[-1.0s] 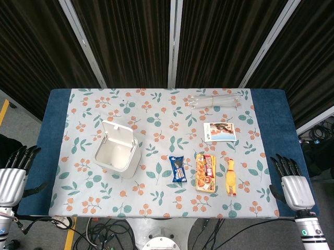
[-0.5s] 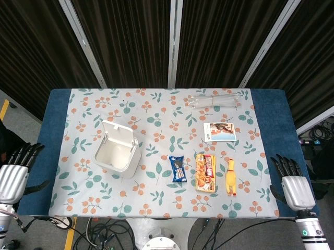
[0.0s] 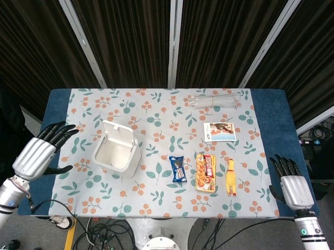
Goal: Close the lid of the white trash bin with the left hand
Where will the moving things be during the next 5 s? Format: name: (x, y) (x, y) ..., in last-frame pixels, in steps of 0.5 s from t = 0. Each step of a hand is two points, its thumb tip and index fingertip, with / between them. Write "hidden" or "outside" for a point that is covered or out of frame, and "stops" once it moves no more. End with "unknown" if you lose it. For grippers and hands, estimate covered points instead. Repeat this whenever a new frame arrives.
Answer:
white trash bin lid: (118, 133) (118, 133) (118, 134) (118, 135) (118, 137) (117, 140) (116, 147) stops
left robot hand: (73, 167)/(79, 130) (101, 149)/(108, 115) (111, 132)/(121, 114) (113, 135)/(121, 124) (112, 140)/(118, 130) (109, 146)/(112, 139) (105, 152)/(109, 147) (104, 156)/(108, 151) (106, 159)/(109, 154) (104, 158)/(106, 153) (99, 156)/(101, 151)

